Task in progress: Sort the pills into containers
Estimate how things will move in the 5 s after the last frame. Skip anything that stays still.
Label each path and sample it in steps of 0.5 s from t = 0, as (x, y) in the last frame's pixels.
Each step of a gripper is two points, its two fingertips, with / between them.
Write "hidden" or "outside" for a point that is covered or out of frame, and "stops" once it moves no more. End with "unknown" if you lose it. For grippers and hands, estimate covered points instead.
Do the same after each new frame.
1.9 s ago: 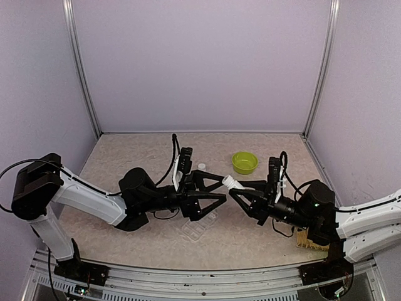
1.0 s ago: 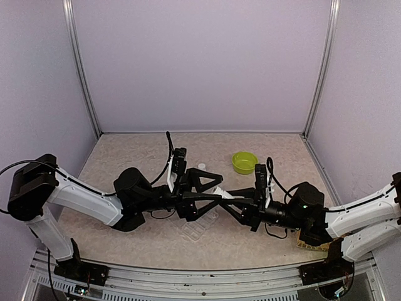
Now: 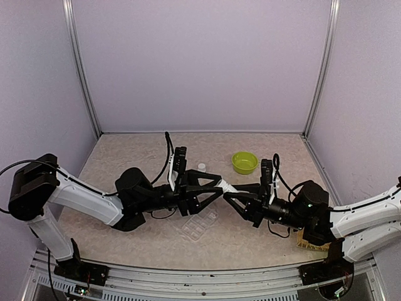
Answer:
robot's left gripper: (221, 179)/(222, 191) (220, 181)/(221, 186) (223, 181)/(226, 182) (225, 181)/(233, 183) (218, 176)/(228, 185) (225, 177)/(224, 193) (224, 176)/(224, 190) (223, 177)/(223, 190) (222, 181)/(223, 190) (221, 180)/(222, 188) (221, 181)/(221, 185)

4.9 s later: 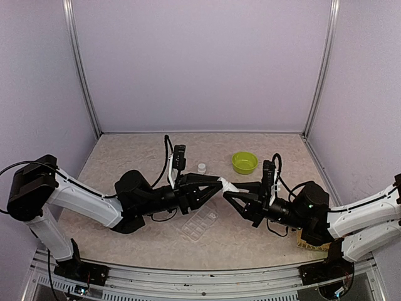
larger white pill bottle: (231, 188) (232, 191) (232, 194) (232, 196) (231, 198) (229, 200) (230, 199) (229, 201) (223, 207) (216, 216) (211, 224)
white bottle cap: (221, 182) (222, 184) (213, 174) (187, 176) (168, 183) hidden hidden hidden hidden hidden hidden
robot's left gripper: (221, 181)/(221, 185) (221, 182)/(222, 185) (214, 172)/(216, 173) (184, 176)/(188, 177) (163, 182)/(168, 183) (154, 194)/(160, 194) (154, 198)/(161, 198) (150, 196)/(166, 196) (147, 189)/(168, 187) (147, 191)/(169, 190) (147, 192)/(168, 191)
robot's right gripper: (225, 193)/(228, 186) (226, 197)/(229, 190) (229, 200)/(231, 193) (228, 202)/(230, 195) (227, 204)/(229, 197) (226, 206)/(228, 199) (227, 205)/(228, 198) (227, 205)/(229, 197) (219, 214)/(221, 207) (212, 224)/(215, 218) (206, 229)/(208, 223)

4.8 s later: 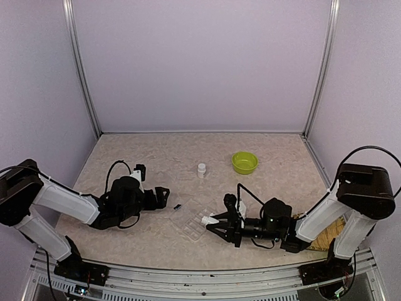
larger white pill bottle: (211, 222) (210, 228) (209, 230) (208, 230) (205, 231) stops
robot's right gripper: (207, 227)/(209, 221) (205, 233)/(207, 227) (204, 235)/(207, 230) (203, 235)/(206, 229) (201, 236)/(203, 230) (200, 238)/(203, 232) stops

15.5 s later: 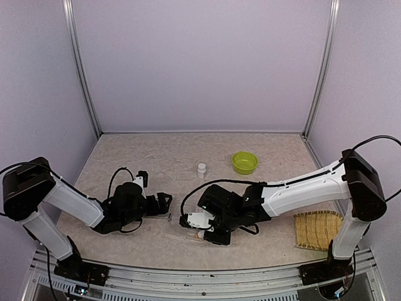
larger white pill bottle: (206, 233) (206, 230) (206, 226) (223, 214) (250, 196) (252, 195) (251, 196) (250, 196) (248, 198) (246, 199) (245, 200)
robot's left gripper: (151, 199)/(171, 197) (151, 200)/(171, 198) (151, 199)/(171, 197) (147, 195)/(168, 192) (150, 194)/(167, 193) (156, 196)/(167, 196) (158, 197)/(165, 197) (157, 197)/(166, 197) (159, 198)/(167, 199) (160, 198)/(166, 199) (168, 192)/(174, 193)
robot's right gripper: (206, 239)/(206, 232) (205, 238)/(206, 230) (204, 232)/(206, 224) (216, 225)/(218, 216) (249, 201)/(250, 192) (249, 202)/(250, 192) (249, 202)/(250, 193) (248, 203)/(249, 194) (244, 205)/(245, 196) (244, 205)/(245, 196) (241, 207)/(242, 198)

